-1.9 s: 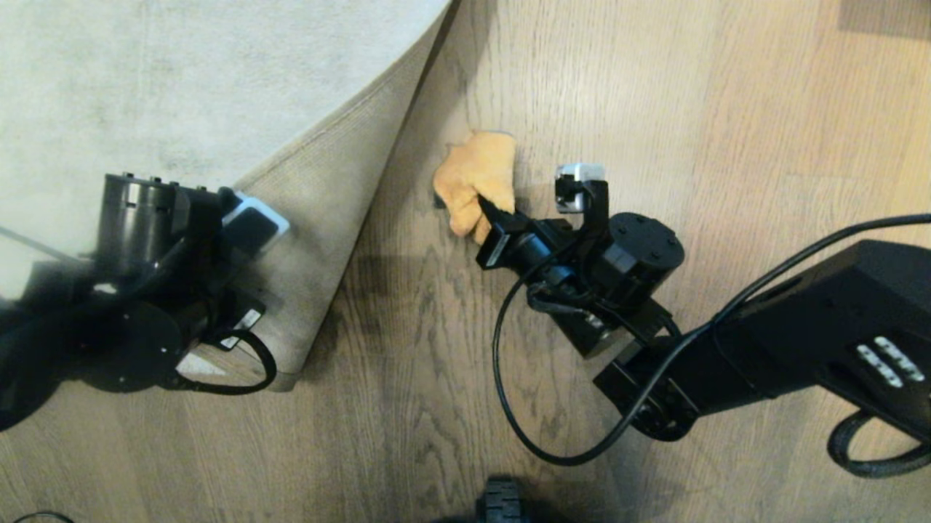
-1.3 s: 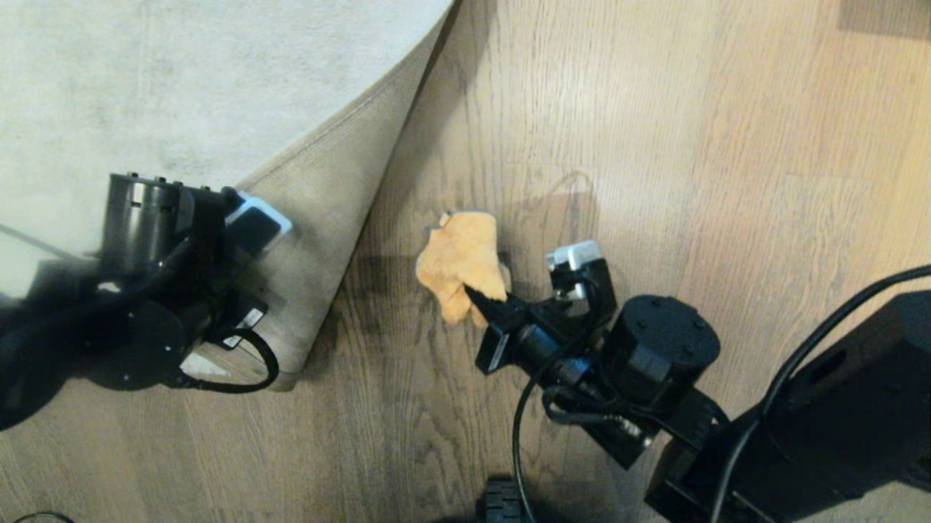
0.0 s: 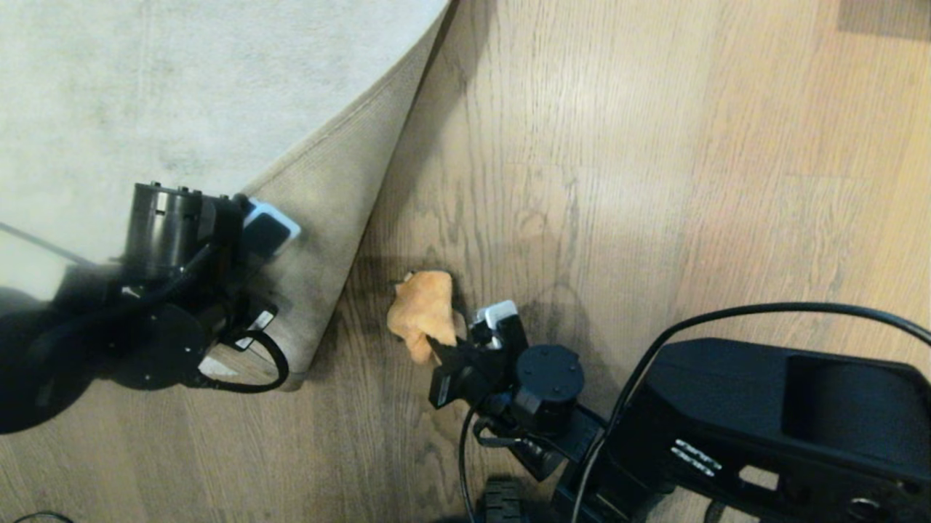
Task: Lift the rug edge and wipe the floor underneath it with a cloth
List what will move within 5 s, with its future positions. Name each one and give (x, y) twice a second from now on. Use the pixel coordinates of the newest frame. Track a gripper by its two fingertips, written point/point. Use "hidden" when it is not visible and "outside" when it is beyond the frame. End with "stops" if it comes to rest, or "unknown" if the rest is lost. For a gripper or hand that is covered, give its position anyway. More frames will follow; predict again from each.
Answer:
orange cloth: (423, 314) (450, 242) (483, 222) (518, 215) (630, 244) (778, 275) (874, 276) (903, 341) (908, 438) (868, 491) (863, 500)
robot's left gripper: (234, 286)/(240, 290) (233, 289)/(240, 293) (233, 289)/(239, 293) (237, 289)/(243, 293) (242, 285)/(249, 289) (248, 284)/(254, 288) (259, 281)/(265, 285) stops
robot's right gripper: (432, 327)/(435, 326) (463, 255)/(465, 254) (476, 208)/(479, 208) (528, 225)/(532, 225) (646, 259)/(649, 258) (800, 295)/(804, 295) (905, 293)/(910, 293) outside outside outside outside

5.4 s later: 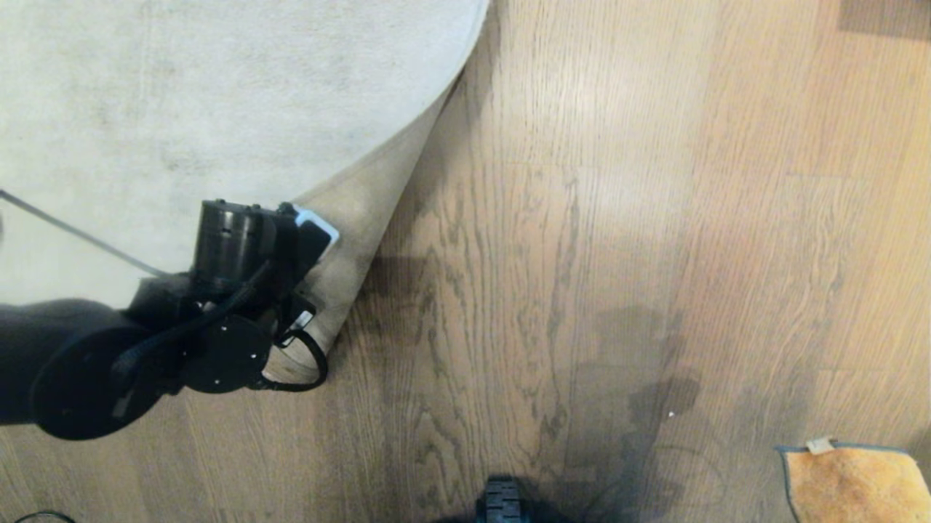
light grey rug: (214, 171) (217, 171) (219, 171) (222, 171) (223, 170) (222, 169) (221, 169) (224, 170) (227, 172) (231, 174) (239, 181)
orange cloth: (861, 506) (886, 503) (903, 490) stops
robot's left gripper: (268, 283)/(274, 287) (275, 284)/(281, 288) (274, 276)/(281, 280) (278, 259)/(284, 263) (272, 247)/(279, 251) (269, 243)/(277, 247) (263, 260)/(271, 264) (254, 260)/(280, 274) (232, 254)/(306, 285) (248, 250)/(346, 277) (272, 291)/(373, 326)

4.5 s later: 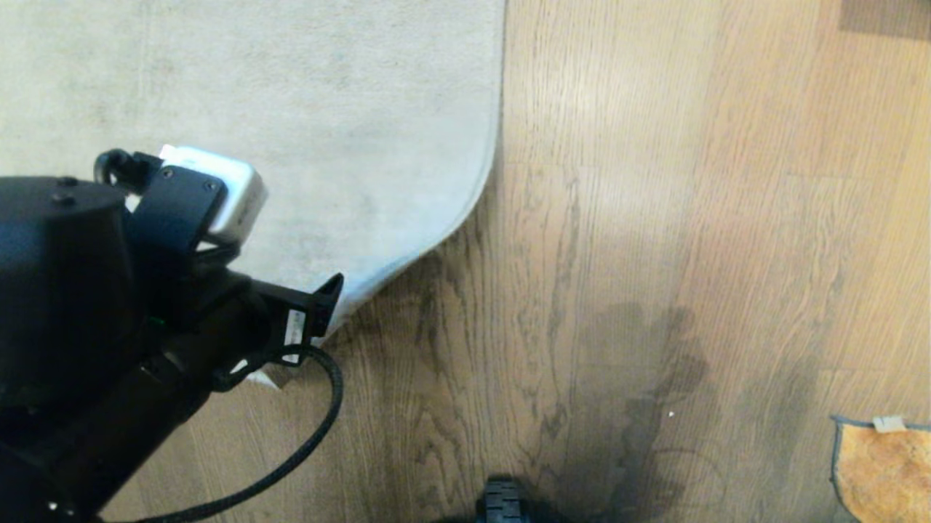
light grey rug: (231, 174) (240, 181) (247, 187) stops
robot's left gripper: (249, 251)/(348, 277) (274, 295)/(375, 332) (321, 347)/(370, 370) (362, 404)/(364, 405) (399, 404)/(400, 405) (414, 372)/(416, 372) (431, 375)/(433, 375) (423, 369)/(425, 370) (383, 369)/(385, 370) (325, 370)/(327, 370) (262, 392)/(264, 393)

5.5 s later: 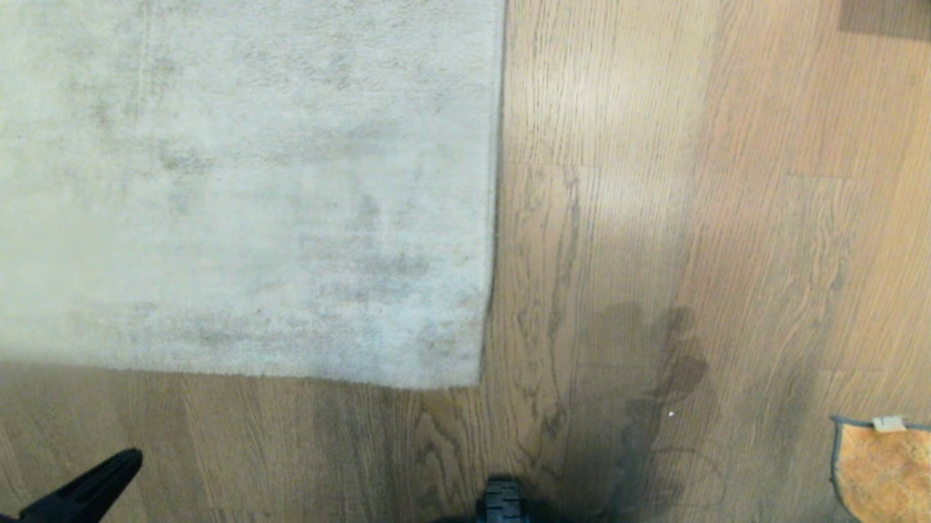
light grey rug: (247, 187) (247, 187) (247, 187) (247, 187) (247, 187) (247, 187) (247, 187) (244, 187) (221, 187) (195, 188) (188, 189)
robot's left gripper: (151, 449)/(154, 450) outside outside outside stops

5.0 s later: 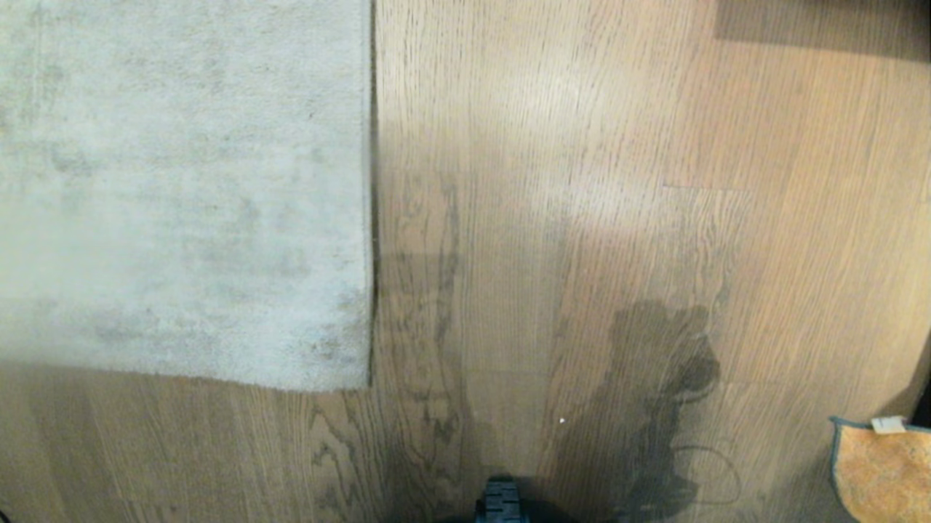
orange cloth: (906, 488) (906, 489) (899, 491) (893, 439) (874, 364) (842, 276) (817, 199) (831, 197) (844, 195) stops
robot's right gripper: outside outside outside outside (922, 363)/(927, 362) (855, 257)/(860, 257) (853, 204)/(858, 204) (890, 191)/(894, 191) (883, 203)/(889, 203) (857, 210)/(912, 208) (861, 230)/outside

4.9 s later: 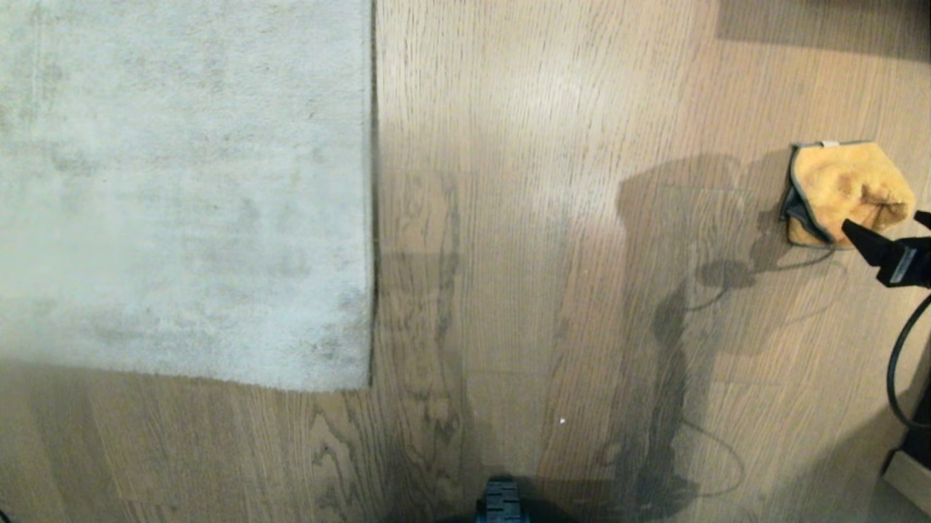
robot's right gripper: (860, 225)/outside (875, 281)/outside (897, 332)/outside outside outside outside outside outside stops

